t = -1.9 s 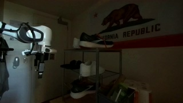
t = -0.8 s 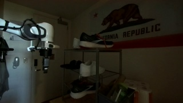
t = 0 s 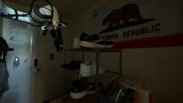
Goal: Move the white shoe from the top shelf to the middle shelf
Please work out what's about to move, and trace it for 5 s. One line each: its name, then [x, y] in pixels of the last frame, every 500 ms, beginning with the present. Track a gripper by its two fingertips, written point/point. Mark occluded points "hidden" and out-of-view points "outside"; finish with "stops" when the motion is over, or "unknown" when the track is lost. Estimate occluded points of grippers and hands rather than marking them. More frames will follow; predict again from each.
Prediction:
white sneaker: [83, 43] [83, 43] [83, 43] [83, 43] [83, 43] [83, 43] [82, 43] [80, 43] [74, 40] [64, 37] [56, 40]
gripper: [62, 50]/[59, 51] [68, 41]/[65, 42] [75, 36]/[73, 38] [79, 34]/[78, 37] [80, 37]/[80, 40] [81, 41]/[81, 43] [80, 43]/[80, 43] [78, 42]/[78, 43] [71, 37]/[71, 37] [62, 30]/[62, 30] [47, 25]/[48, 26]

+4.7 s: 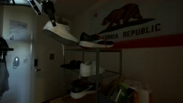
white sneaker: [59, 35] [52, 45] [45, 55] [52, 63] [58, 62] [63, 62] [68, 64] [73, 64] [77, 64] [78, 65] [78, 65]
gripper: [56, 26]/[56, 27] [42, 29]/[42, 29] [40, 47]/[40, 47] [47, 61]/[47, 61] [51, 58]/[52, 58] [58, 62]/[58, 61] [64, 65]/[64, 65] [69, 66]/[70, 65] [75, 65]/[75, 65] [77, 66]/[77, 64] [76, 64]/[77, 61]

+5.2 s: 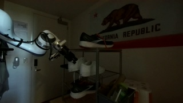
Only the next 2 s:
gripper: [76, 63]/[77, 60] [75, 59]/[76, 56] [68, 57]/[70, 56] [61, 52]/[63, 53] [56, 50]/[56, 51]

